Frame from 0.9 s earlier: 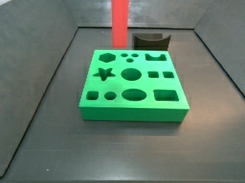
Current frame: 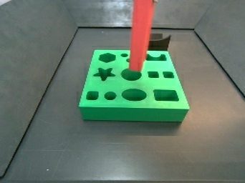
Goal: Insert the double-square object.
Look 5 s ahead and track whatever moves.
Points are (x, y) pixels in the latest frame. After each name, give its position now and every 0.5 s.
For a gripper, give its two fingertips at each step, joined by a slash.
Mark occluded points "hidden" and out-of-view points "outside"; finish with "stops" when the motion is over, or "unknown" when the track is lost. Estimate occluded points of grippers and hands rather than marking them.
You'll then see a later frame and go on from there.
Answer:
red double-square peg: (142, 27) (150, 28) (157, 30) (165, 31) (168, 38) (173, 43) (172, 45) (169, 45) (171, 51) (168, 59) (166, 64)
robot gripper: (155, 3)/(140, 1) (161, 9)/(149, 6) (167, 15)/(158, 11) (173, 21)/(166, 16) (173, 27)/(169, 22) (176, 33)/(174, 27) (176, 35)/(173, 29) (172, 35)/(169, 30) (174, 41)/(171, 35) (171, 50)/(169, 44) (169, 55)/(167, 49)

